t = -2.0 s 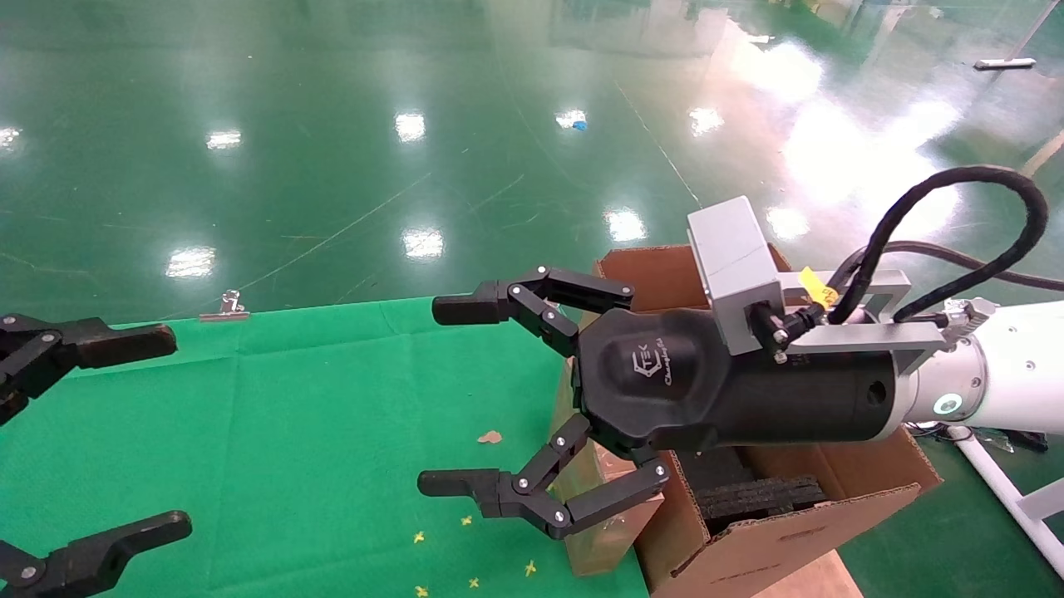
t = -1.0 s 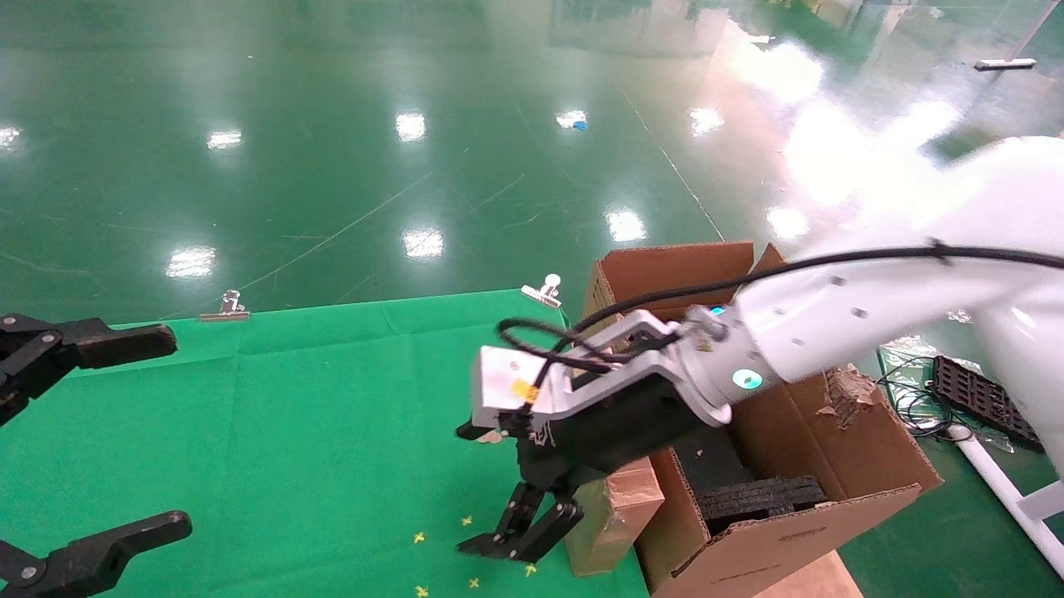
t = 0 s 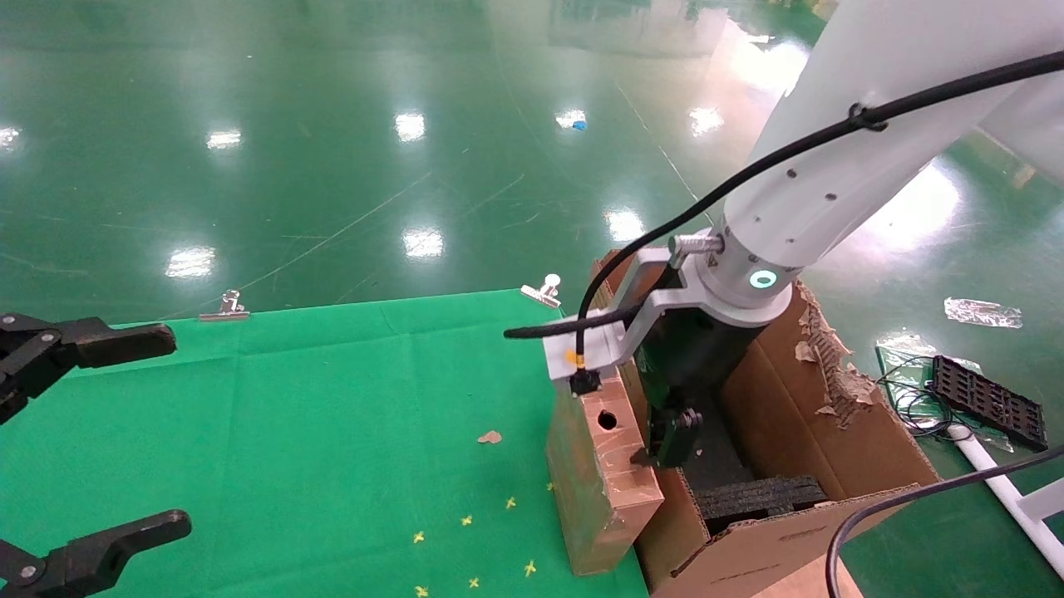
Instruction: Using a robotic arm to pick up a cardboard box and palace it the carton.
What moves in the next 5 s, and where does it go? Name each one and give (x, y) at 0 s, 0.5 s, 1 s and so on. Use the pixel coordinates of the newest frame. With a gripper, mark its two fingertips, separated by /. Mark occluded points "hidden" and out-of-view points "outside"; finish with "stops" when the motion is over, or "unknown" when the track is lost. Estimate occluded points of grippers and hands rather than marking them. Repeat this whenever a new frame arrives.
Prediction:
small brown cardboard box: (604, 460) (604, 460) (604, 460) (605, 460) (607, 460) (607, 457) (605, 392) (697, 103) (743, 210) (789, 316) (797, 382)
robot's left gripper: outside/(38, 420) outside/(38, 420) outside/(38, 420) outside/(38, 420) outside/(38, 420) (54, 596)/(47, 425) (79, 554)/(73, 446) (92, 511)/(89, 476) (93, 498)/(92, 487) (91, 515)/(88, 473) (77, 559)/(70, 443)
robot's right gripper: (623, 456)/(602, 382) (630, 457)/(619, 383) (598, 442)/(633, 389) (583, 455)/(632, 421) (589, 472)/(636, 436) (598, 481)/(635, 452) (578, 362)/(595, 349) (705, 168)/(718, 161) (796, 268)/(809, 264) (815, 340)/(827, 338) (803, 385)/(815, 383)

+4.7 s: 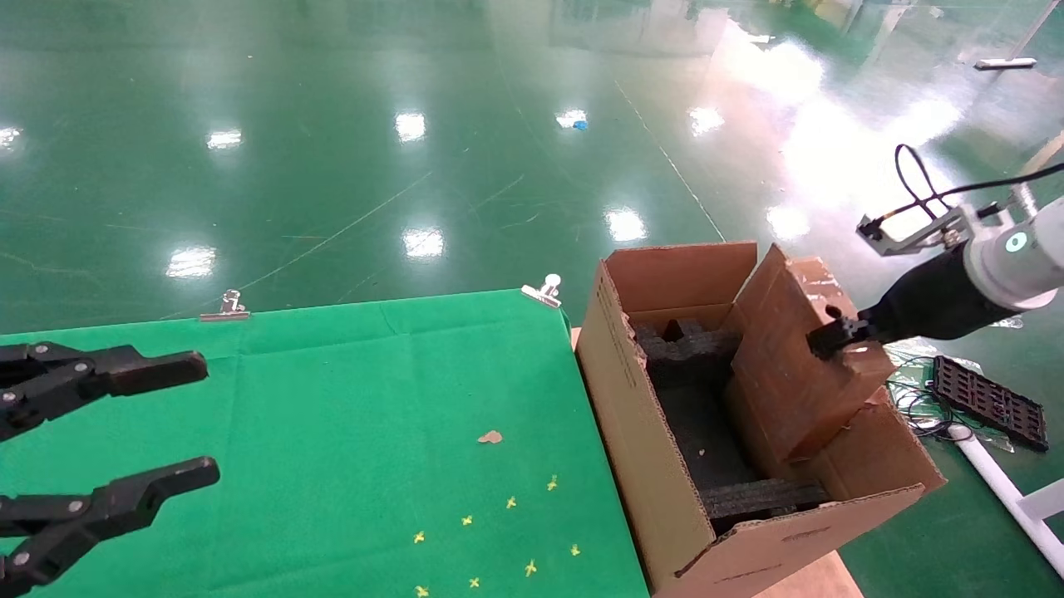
small brown cardboard box: (808, 359) (790, 398) (778, 416) (773, 419) (769, 434) (740, 456) stops
robot's left gripper: (88, 530)/(83, 461) (66, 578)/(59, 433) outside/(40, 421) stops
robot's right gripper: (814, 357)/(827, 355) (794, 403)/(805, 401) (773, 425)/(783, 423) (773, 424)/(785, 421) (769, 416)/(796, 410) (753, 315)/(798, 303) (757, 189)/(810, 173) (657, 208)/(700, 186) (547, 267)/(580, 231) (477, 330)/(501, 269) (445, 434)/(456, 323)

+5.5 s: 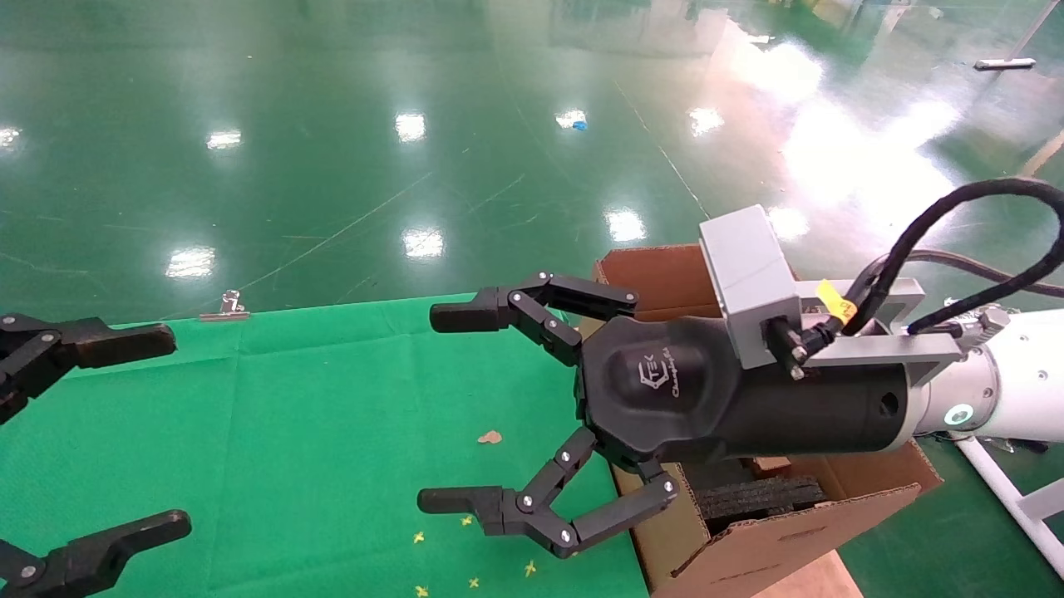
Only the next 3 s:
robot's right gripper: (444, 507)/(446, 362) (444, 491)/(448, 353) stops

